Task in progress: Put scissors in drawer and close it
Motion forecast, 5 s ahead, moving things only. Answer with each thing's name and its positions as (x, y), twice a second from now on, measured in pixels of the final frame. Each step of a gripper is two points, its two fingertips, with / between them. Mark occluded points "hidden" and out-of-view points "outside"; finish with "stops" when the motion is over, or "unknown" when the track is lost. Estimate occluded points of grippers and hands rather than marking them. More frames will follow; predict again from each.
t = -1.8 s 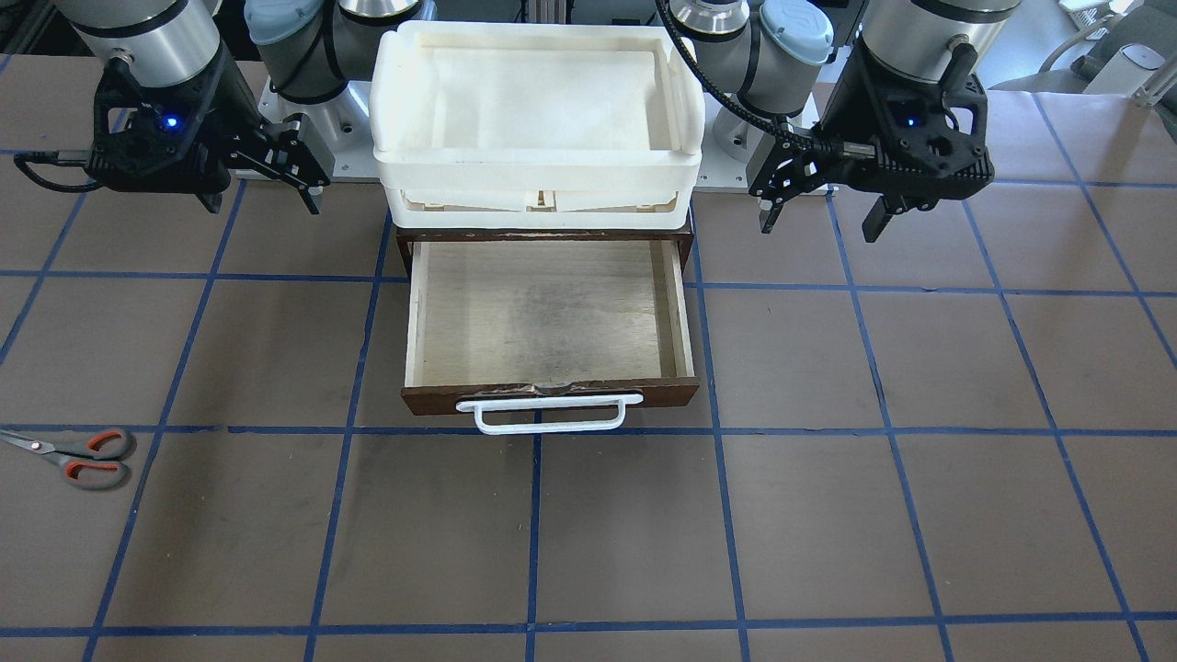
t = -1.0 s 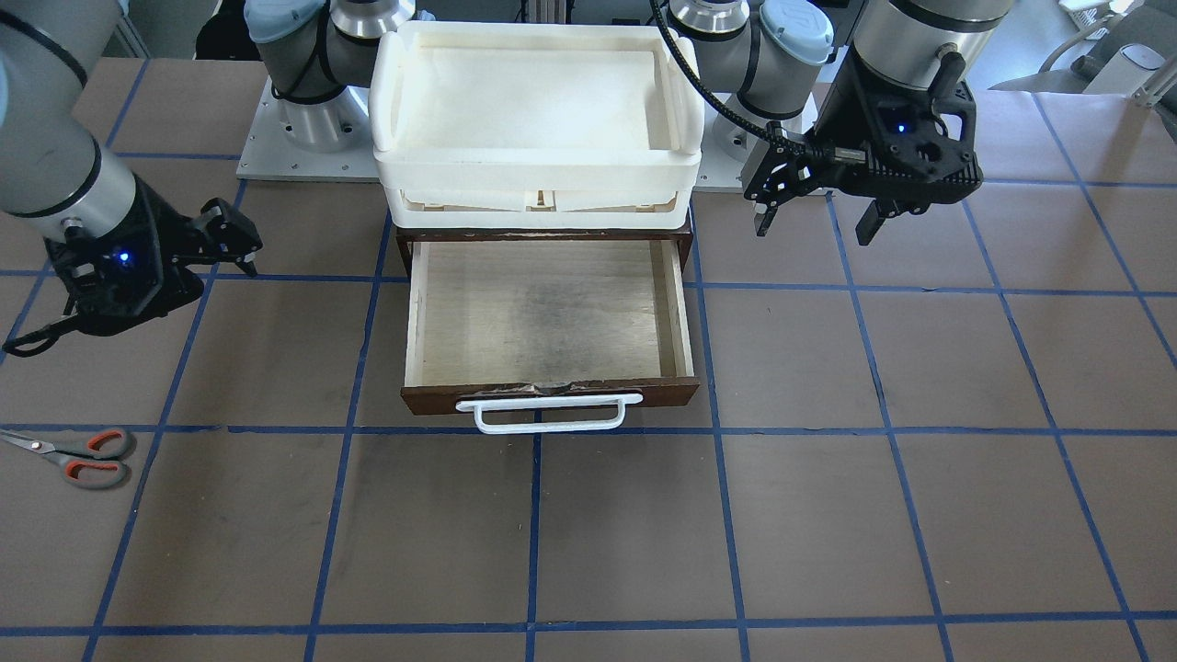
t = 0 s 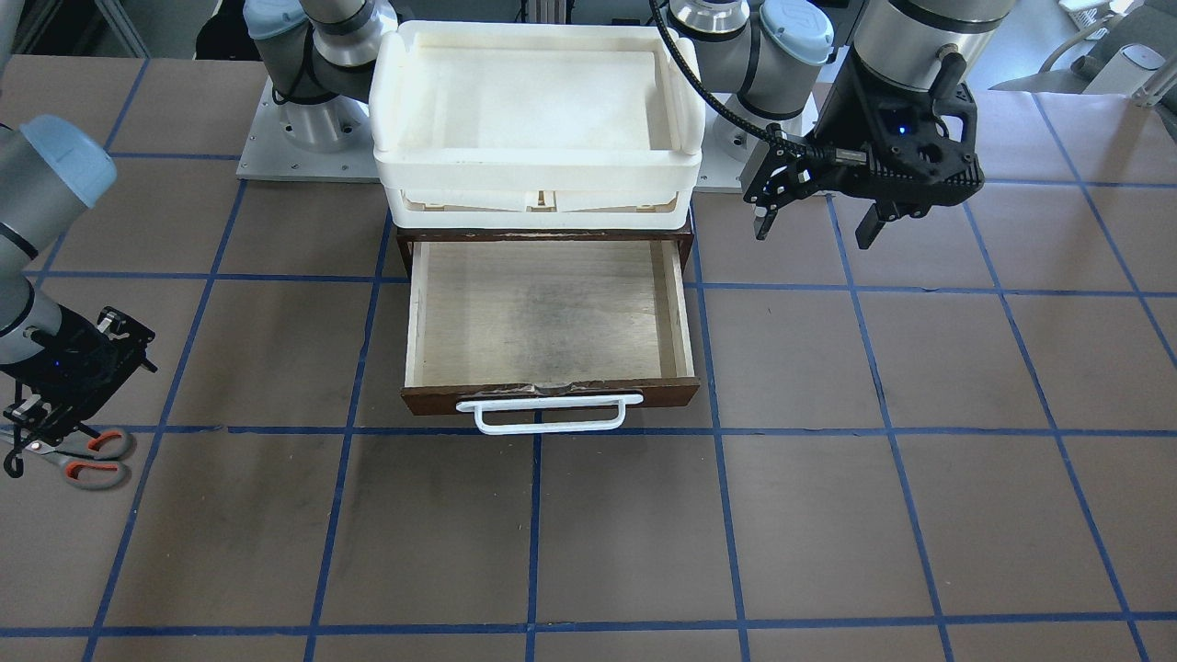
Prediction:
orange and grey scissors: (61, 454) (61, 454) (61, 454) (61, 453) (62, 453) (66, 441) (75, 408) (84, 375) (186, 346) (299, 317) (412, 288)
robot's right gripper: (151, 344)/(105, 405) (95, 364)/(62, 426) (76, 386)/(56, 441) (72, 391)/(55, 441) (71, 397)/(57, 436) (67, 404)/(58, 426) (56, 395)/(48, 415) (67, 349)/(59, 371) (148, 296)/(141, 319) (287, 271)/(283, 292) (393, 260)/(390, 281)

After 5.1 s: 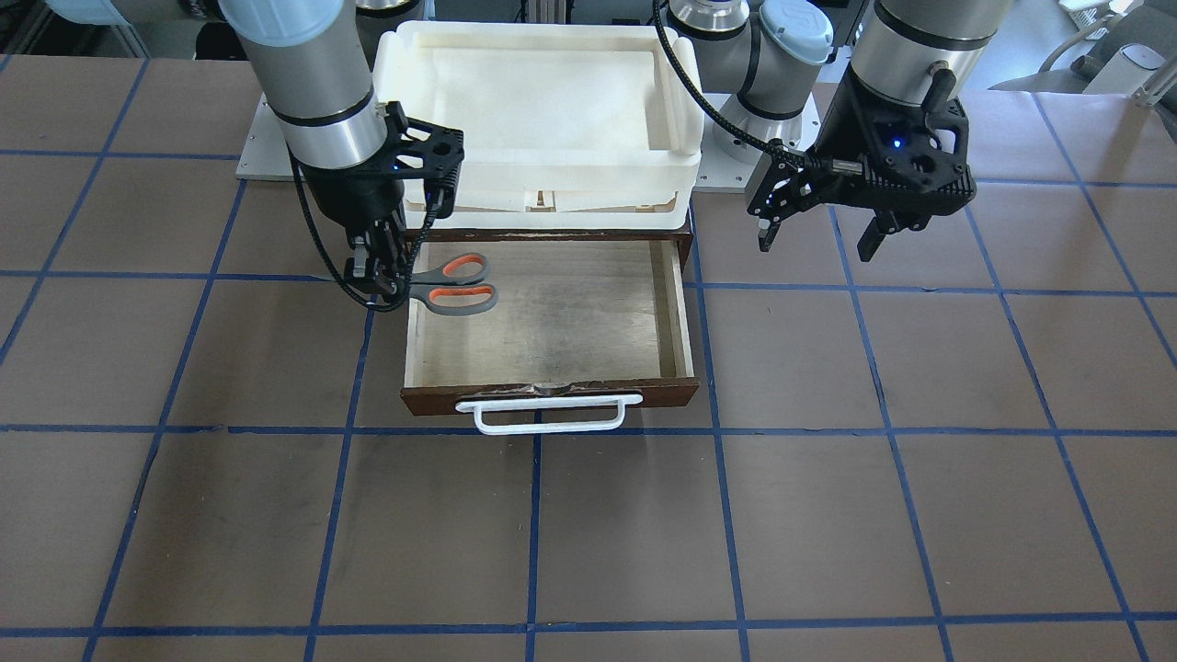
orange and grey scissors: (425, 285) (469, 293) (513, 301) (557, 309) (556, 323) (555, 336) stops
robot's left gripper: (865, 244)/(772, 238) (862, 252)/(769, 244) (868, 248)/(775, 241) (871, 248)/(779, 241) (870, 248)/(778, 242) (872, 249)/(779, 243) (873, 253)/(780, 247) (878, 268)/(783, 261) (885, 283)/(785, 275) (844, 320)/(751, 313) (770, 384)/(684, 374)
robot's right gripper: (404, 260)/(401, 281) (501, 263)/(502, 282) (538, 275)/(542, 294) (538, 277)/(542, 295) (536, 268)/(543, 302) (533, 264)/(542, 309) (481, 271)/(475, 330) (410, 259)/(362, 322) (384, 213)/(299, 252) (363, 187)/(262, 207) (359, 182)/(257, 187)

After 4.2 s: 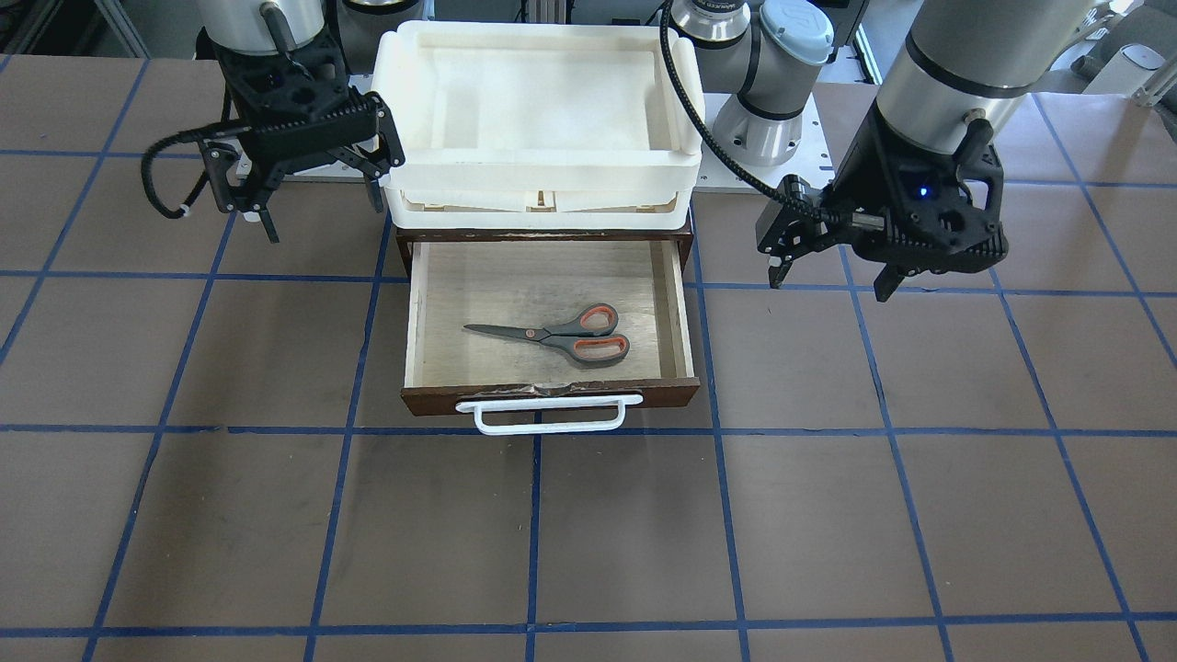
orange and grey scissors: (555, 336) (555, 336) (555, 336) (555, 336) (555, 336) (555, 336) (556, 334) (556, 329) (557, 324) (557, 319) (557, 312)
wooden drawer with white handle: (548, 327) (548, 327) (548, 327) (548, 327) (548, 327) (548, 327) (548, 324) (548, 319) (548, 313) (548, 308) (547, 301)
robot's left gripper: (871, 292)/(774, 283) (805, 353)/(715, 345) (741, 402)/(659, 393) (696, 435)/(619, 429) (677, 451)/(603, 446) (662, 449)/(590, 444) (655, 436)/(583, 432) (655, 421)/(584, 418) (654, 407)/(584, 404) (656, 399)/(585, 396) (653, 391)/(582, 388)
robot's right gripper: (370, 194)/(275, 221) (361, 187)/(258, 201) (357, 168)/(257, 169) stops

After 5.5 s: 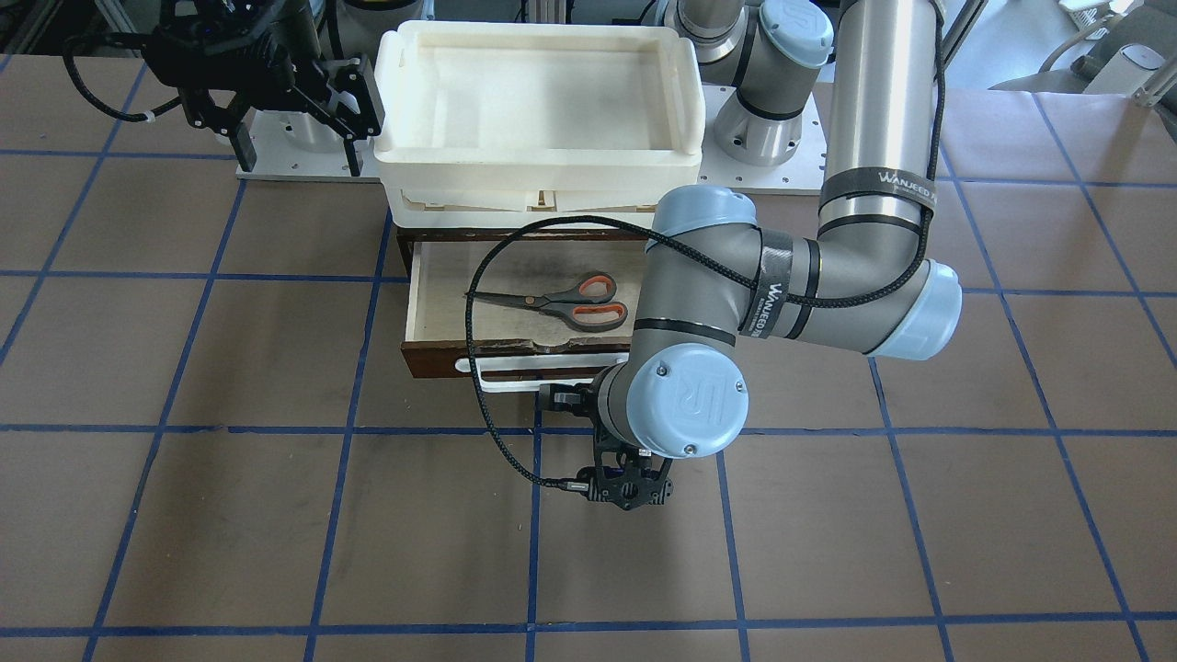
orange and grey scissors: (555, 303) (555, 291) (555, 279) hidden hidden hidden hidden hidden hidden hidden hidden
wooden drawer with white handle: (546, 291) (546, 280) (546, 269) (546, 256) (545, 242) (544, 229) (544, 221) stops
robot's left gripper: (652, 382)/(581, 379) (654, 363)/(583, 360) (656, 345)/(586, 341) (657, 332)/(588, 328) (653, 312)/(584, 307) (654, 295)/(586, 290) (656, 281)/(588, 277) (652, 270)/(585, 265) (653, 275)/(585, 270) (702, 316)/(625, 313) (809, 291)/(718, 288)

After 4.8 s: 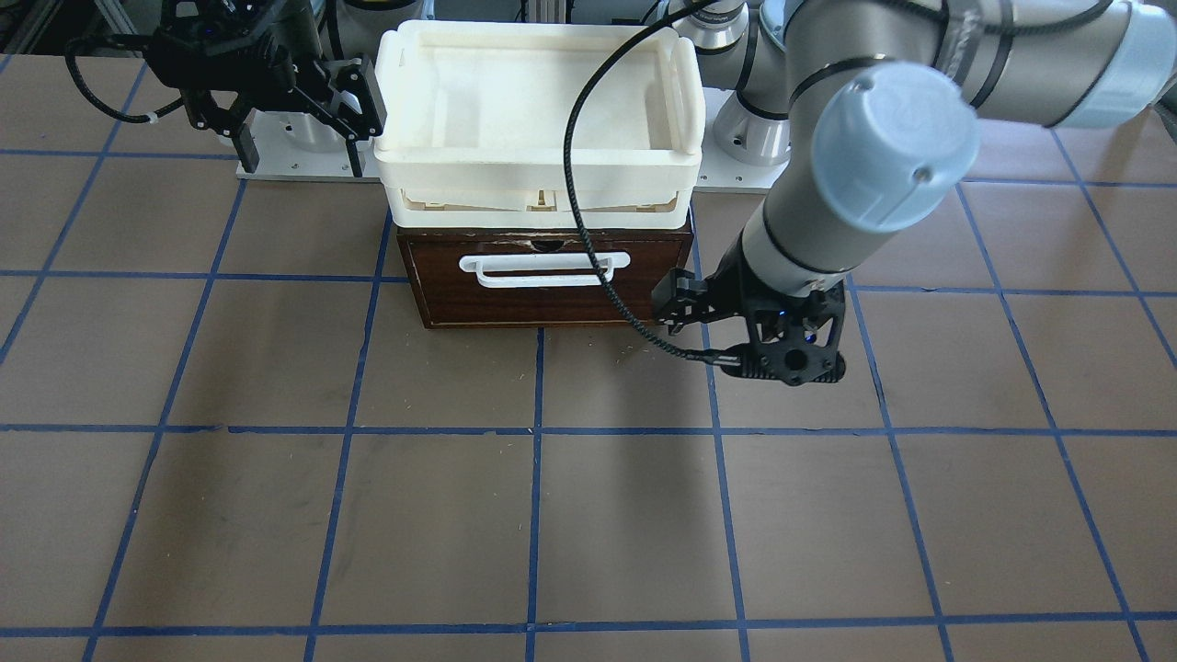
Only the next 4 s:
robot's left gripper: (767, 317)/(682, 315) (839, 263)/(741, 258) (862, 238)/(763, 236) (859, 233)/(761, 230) (858, 230)/(760, 227) stops

